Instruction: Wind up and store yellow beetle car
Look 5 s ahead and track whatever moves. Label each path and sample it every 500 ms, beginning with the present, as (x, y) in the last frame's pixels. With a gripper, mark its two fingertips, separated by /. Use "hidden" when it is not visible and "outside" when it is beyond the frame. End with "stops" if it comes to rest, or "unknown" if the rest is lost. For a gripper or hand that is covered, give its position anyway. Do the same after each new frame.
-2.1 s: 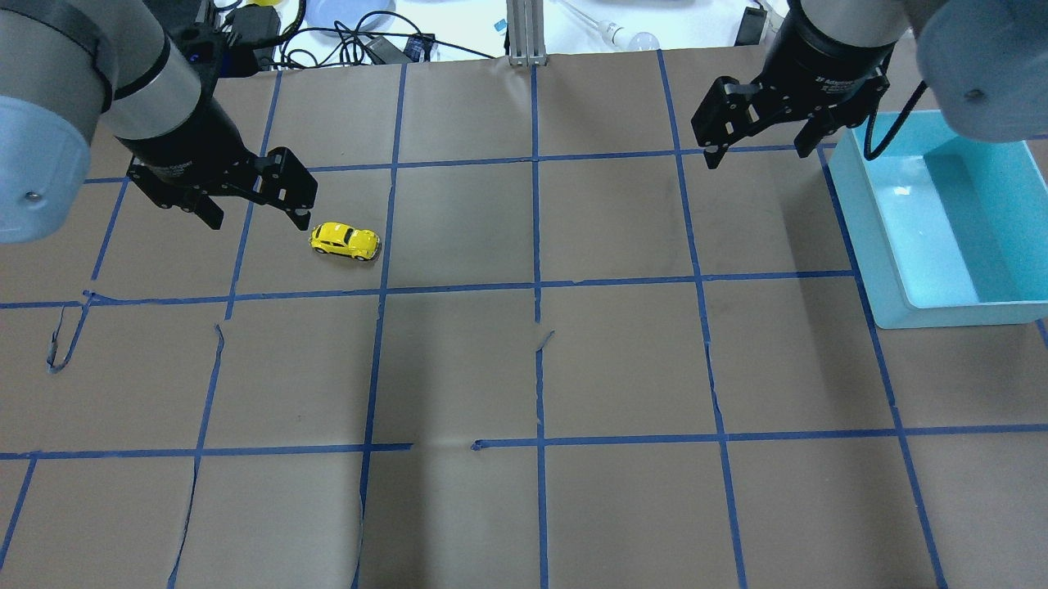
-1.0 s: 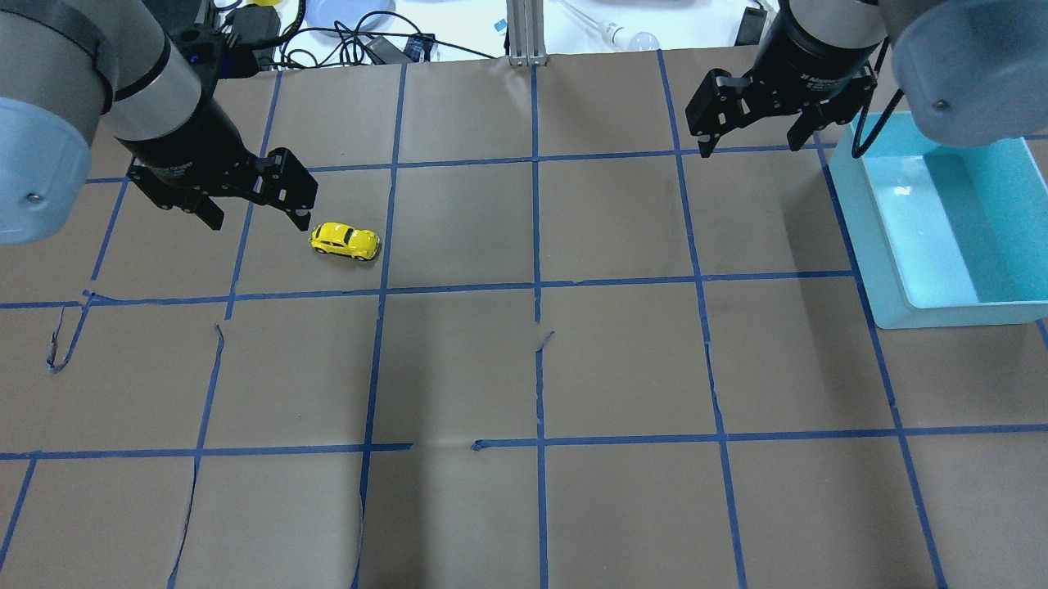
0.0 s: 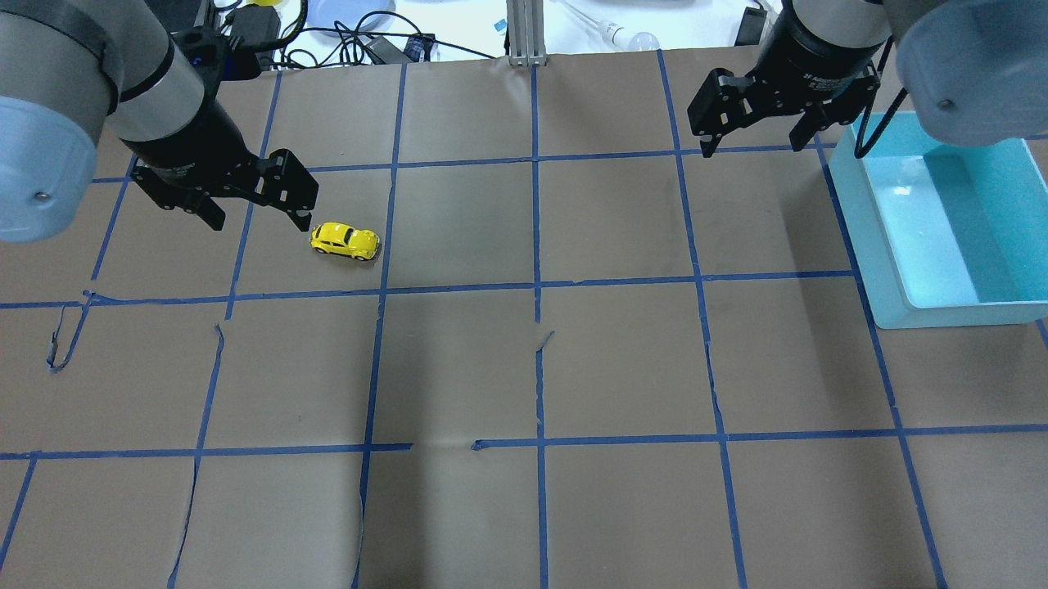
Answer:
robot's left gripper: (226, 225)/(305, 224) (218, 226)/(297, 225) (217, 227)/(296, 225) (226, 233)/(303, 219) (251, 231)/(316, 196) (284, 249)/(328, 202) (313, 261)/(345, 214) (330, 265)/(358, 221) (334, 260)/(360, 215) (332, 254)/(352, 213) (352, 247)/(362, 225)

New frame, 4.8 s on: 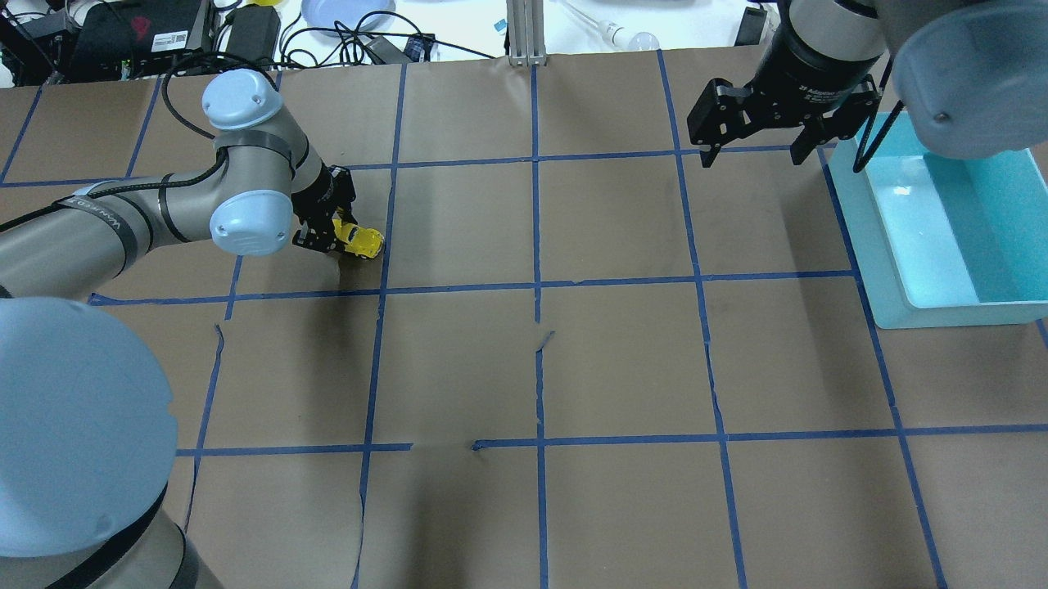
yellow beetle toy car: (352, 239) (378, 232) (397, 230) (402, 237) (396, 241) (382, 242) (365, 242) (351, 244) (340, 245) (331, 243) (375, 242)
robot's left gripper: (343, 248)/(353, 226) (371, 237)/(378, 214) (396, 242)/(398, 219) (398, 250)/(399, 228) (395, 254)/(396, 232) (378, 253)/(379, 231) (357, 255)/(360, 233) (347, 257)/(350, 235) (332, 258)/(336, 236) (325, 255)/(329, 233) (314, 250)/(322, 204)

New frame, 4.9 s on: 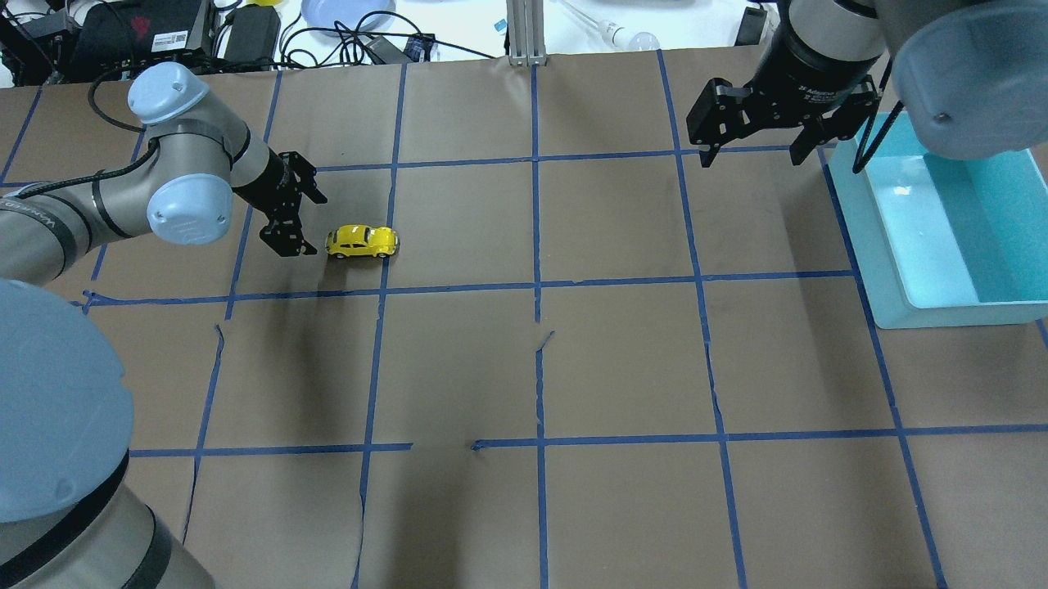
yellow beetle toy car: (362, 242) (491, 239) (681, 235) (807, 234) stops
robot's left gripper: (315, 251)/(323, 206) (305, 226)/(319, 181) (243, 184)/(292, 146) (221, 146)/(292, 117) (214, 158)/(294, 134) (206, 156)/(290, 147) (214, 165)/(298, 159) (237, 187)/(319, 183) (241, 192)/(323, 189) stops
robot's right gripper: (707, 159)/(790, 158) (707, 159)/(789, 158) (707, 159)/(790, 158) (712, 156)/(795, 153) (713, 154)/(795, 153) (711, 134)/(790, 151) (739, 135)/(792, 178) (797, 175)/(831, 222) (802, 202)/(825, 248) (801, 200)/(821, 247) (798, 202)/(814, 245)

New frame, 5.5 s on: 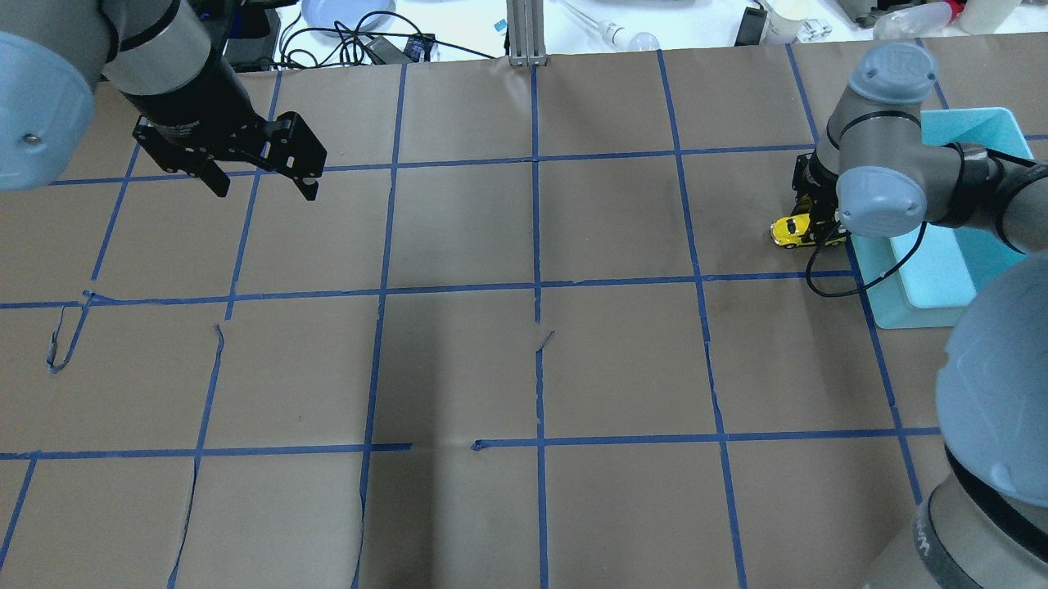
yellow beetle toy car: (809, 231) (815, 215) (835, 182) (894, 172) (908, 194) (921, 217) (927, 229) stops
robot's right gripper: (800, 215)/(809, 237) (807, 199)/(815, 222) (823, 164)/(833, 189) (886, 154)/(900, 178) (931, 170)/(943, 194) (936, 191)/(949, 213) (948, 185)/(968, 221) (959, 124)/(993, 179) (880, 139)/(949, 186) (799, 150)/(887, 167) (697, 146)/(784, 149)

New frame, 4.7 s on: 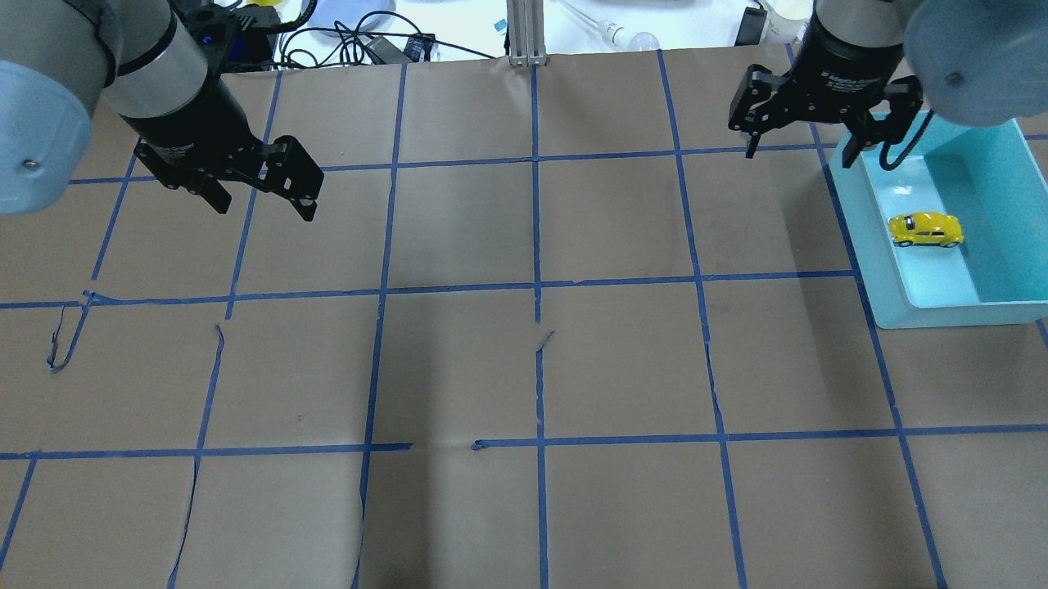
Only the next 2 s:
robot's right gripper: (753, 151)/(841, 161) (695, 141)/(784, 142) (709, 121)/(799, 118) (712, 114)/(800, 109) (713, 113)/(802, 108)

